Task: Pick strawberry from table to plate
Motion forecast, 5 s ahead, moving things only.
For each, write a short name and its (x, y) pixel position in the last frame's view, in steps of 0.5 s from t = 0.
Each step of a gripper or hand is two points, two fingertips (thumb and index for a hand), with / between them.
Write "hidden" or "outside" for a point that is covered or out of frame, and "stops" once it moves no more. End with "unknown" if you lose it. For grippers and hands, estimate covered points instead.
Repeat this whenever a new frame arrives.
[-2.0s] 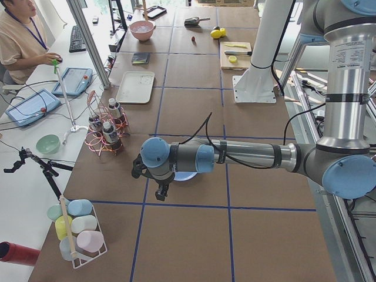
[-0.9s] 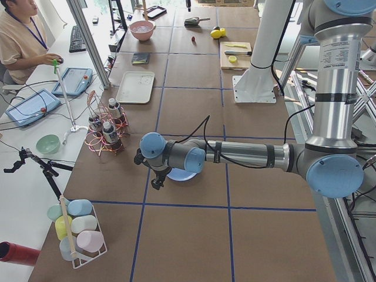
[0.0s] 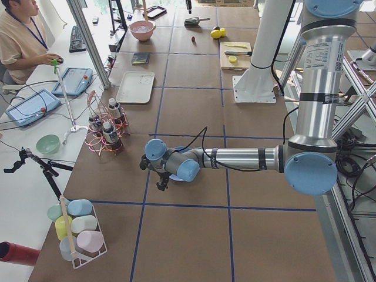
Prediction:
blue plate: (182, 164) (182, 164) (182, 163) (183, 141) (185, 102) (190, 88) (193, 83) stops
robot's left gripper: (166, 187)/(174, 171) (171, 185)/(178, 171) (175, 181)/(177, 178) (173, 157)/(174, 156) (178, 120)/(179, 119) (189, 97)/(189, 96) (192, 95)/(192, 95) (192, 96)/(193, 92) (190, 99)/(191, 89) stops
robot's right gripper: (190, 17)/(188, 13) (190, 18)/(188, 14) (190, 18)/(188, 14) (190, 18)/(188, 14) (190, 18)/(188, 14) (190, 18)/(188, 14) (190, 19)/(188, 15) (190, 26)/(188, 22) (189, 36)/(188, 31) (190, 42)/(190, 37) (191, 43)/(192, 41)

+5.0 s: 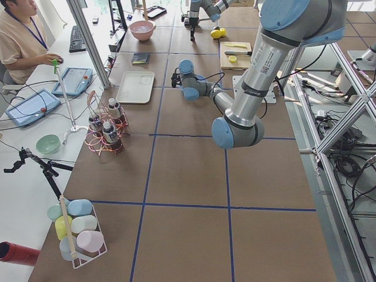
red strawberry: (193, 39) (191, 41) hidden hidden hidden hidden (196, 69) (195, 79) (194, 85) stops
hand on the left: (59, 58)/(62, 61) (59, 58)/(62, 61) (59, 58)/(62, 61) (58, 57)/(61, 60) (46, 42)/(49, 43) (34, 28)/(38, 25) (24, 16)/(28, 12) (27, 18)/(30, 14) (32, 26)/(35, 23) (41, 42)/(45, 42) (44, 45)/(48, 47)
robot's left gripper: (190, 98)/(191, 88) (190, 97)/(191, 86) (188, 97)/(189, 86) (185, 100)/(186, 89) (184, 101)/(186, 88) (185, 101)/(186, 88) (183, 104)/(184, 91) (174, 119)/(179, 106) (158, 141)/(167, 129) (144, 172)/(157, 157) (161, 190)/(172, 171)
robot's right gripper: (191, 43)/(192, 41) (192, 44)/(192, 42) (186, 57)/(187, 56) (187, 77)/(190, 76) (191, 86)/(193, 84) (192, 88)/(195, 85) (190, 71)/(195, 66) (184, 37)/(186, 32) (184, 14)/(183, 9) (186, 5)/(185, 0) (187, 5)/(186, 0)

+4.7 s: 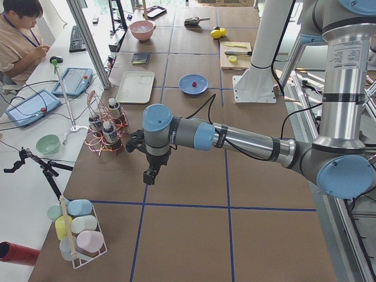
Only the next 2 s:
robot's left gripper: (152, 183)/(164, 165) (162, 190)/(172, 172) (161, 192)/(172, 174) (156, 192)/(168, 174) (157, 194)/(168, 176)

